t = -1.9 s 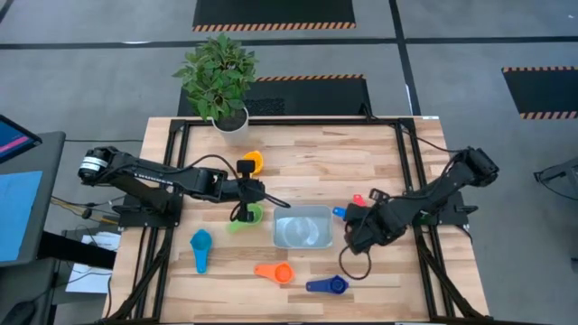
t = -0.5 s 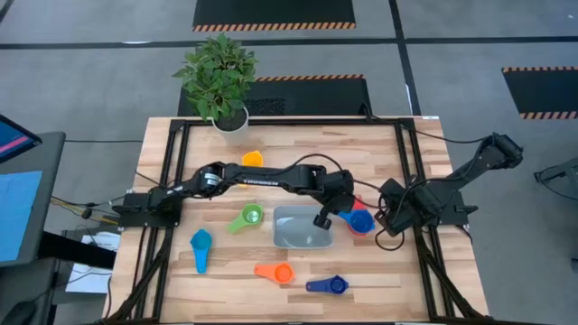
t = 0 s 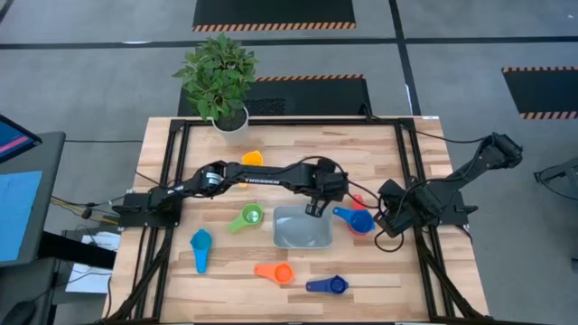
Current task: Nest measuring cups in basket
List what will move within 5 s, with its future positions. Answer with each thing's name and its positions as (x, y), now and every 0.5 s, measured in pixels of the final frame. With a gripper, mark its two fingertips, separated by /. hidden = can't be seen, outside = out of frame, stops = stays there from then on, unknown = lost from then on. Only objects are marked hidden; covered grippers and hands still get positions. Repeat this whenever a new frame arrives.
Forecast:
clear plastic container: (303, 227) (303, 227) (301, 237) (299, 242) stops
robot's left gripper: (326, 189)/(326, 189) (309, 199)/(309, 199) (309, 213)/(309, 213) (297, 205)/(297, 205) (289, 216)/(289, 216) (292, 221)/(292, 221) (305, 198)/(305, 198) (309, 219)/(309, 219) (319, 239)/(319, 239) (326, 240)/(326, 240) (325, 235)/(325, 235)

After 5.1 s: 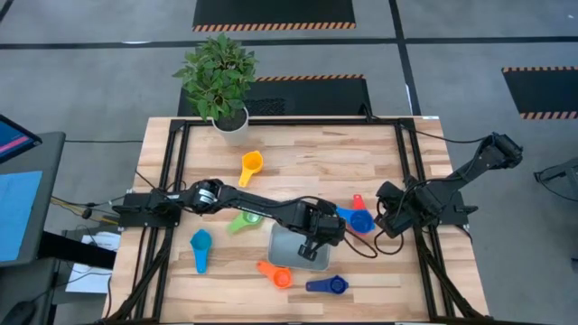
robot's left gripper: (324, 233)/(324, 233) (321, 231)/(321, 231) (298, 236)/(298, 236) (285, 229)/(285, 229) (284, 229)/(284, 229) (282, 224)/(282, 224) (294, 230)/(294, 230) (329, 189)/(329, 189) (329, 189)/(329, 189) (340, 192)/(340, 192) (340, 191)/(340, 191)
robot's right gripper: (385, 200)/(386, 199) (385, 200)/(386, 198) (383, 201)/(384, 200) (382, 202)/(383, 201) (381, 203)/(382, 202) (380, 203)/(381, 202) (381, 204)/(382, 203) (384, 209)/(384, 208) (387, 215)/(387, 213) stops

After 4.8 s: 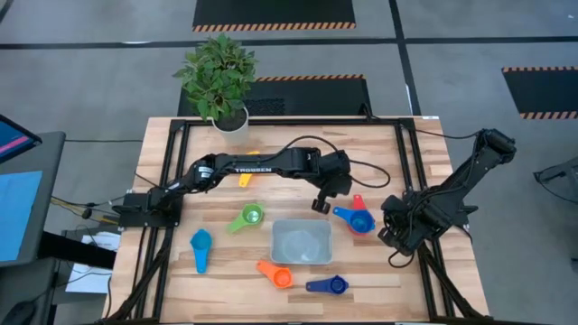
robot's left gripper: (342, 191)/(342, 191) (339, 203)/(339, 203) (341, 212)/(341, 212) (341, 222)/(341, 222) (342, 220)/(342, 220) (340, 225)/(340, 225) (340, 217)/(340, 217) (341, 214)/(341, 214) (343, 214)/(343, 214) (345, 210)/(345, 210) (344, 207)/(344, 207)
robot's right gripper: (385, 216)/(385, 215) (385, 213)/(385, 212) (384, 213)/(385, 212) (384, 213)/(385, 212) (384, 213)/(385, 212) (384, 213)/(385, 212) (385, 214)/(386, 213) (383, 212)/(384, 211) (372, 207)/(373, 206) (366, 207)/(367, 206) (366, 207)/(367, 206)

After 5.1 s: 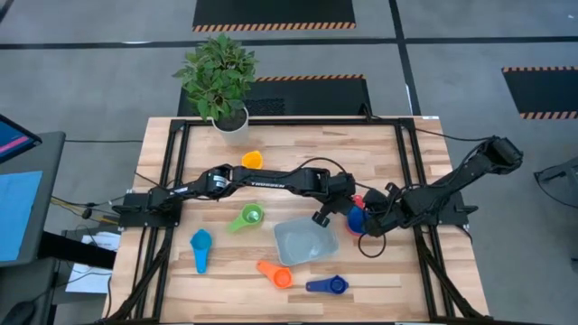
robot's left gripper: (343, 208)/(343, 208) (346, 211)/(346, 211) (340, 209)/(340, 209) (349, 209)/(349, 209) (309, 181)/(309, 181) (246, 173)/(246, 173) (251, 170)/(251, 170) (252, 164)/(256, 174) (257, 161)/(261, 171) (256, 165)/(259, 174) (262, 172)/(262, 173)
robot's right gripper: (366, 207)/(367, 206) (363, 208)/(364, 207) (364, 208)/(364, 207) (361, 209)/(362, 208) (366, 199)/(367, 198) stops

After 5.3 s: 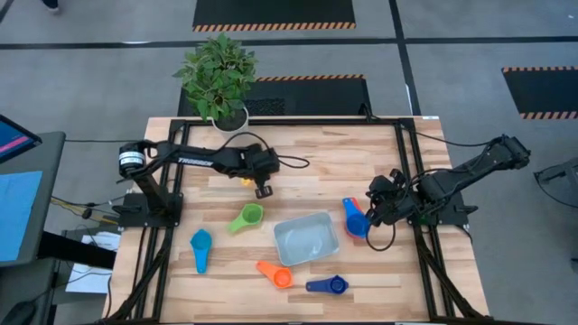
yellow measuring cup: (256, 166) (295, 169) (334, 185) (347, 209) (352, 215) (353, 216) stops
robot's left gripper: (268, 173)/(268, 173) (299, 175)/(299, 175) (338, 195)/(338, 195) (343, 223)/(343, 223) (348, 225)/(348, 225) (352, 227)/(352, 228) (355, 229)/(354, 229) (355, 226)/(352, 229) (352, 222)/(349, 225) (315, 174)/(313, 177) (242, 183)/(242, 184)
robot's right gripper: (365, 195)/(366, 194) (370, 192)/(370, 191) (389, 189)/(390, 188) (389, 193)/(390, 192) stops

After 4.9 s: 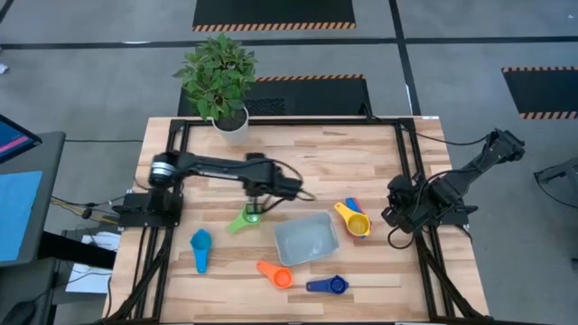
green measuring cup: (247, 218) (247, 218) (248, 218) (248, 218) (248, 218) (261, 207) (283, 187) (308, 181) (318, 189) (329, 198) (338, 209)
robot's left gripper: (252, 182)/(252, 183) (239, 189)/(242, 198) (252, 192)/(255, 204) (252, 199)/(254, 211) (256, 204)/(256, 215) (263, 204)/(263, 205) (283, 176)/(283, 176) (321, 170)/(321, 170) (329, 181)/(329, 181) (343, 185)/(343, 185) (350, 201)/(350, 201)
robot's right gripper: (388, 197)/(388, 196) (388, 197)/(389, 196) (387, 197)/(388, 196) (388, 197)/(388, 196) (388, 197)/(388, 196) (388, 197)/(389, 196) (388, 197)/(389, 196) (386, 200)/(386, 199) (382, 204)/(382, 204) (370, 199)/(371, 197) (370, 200)/(372, 197)

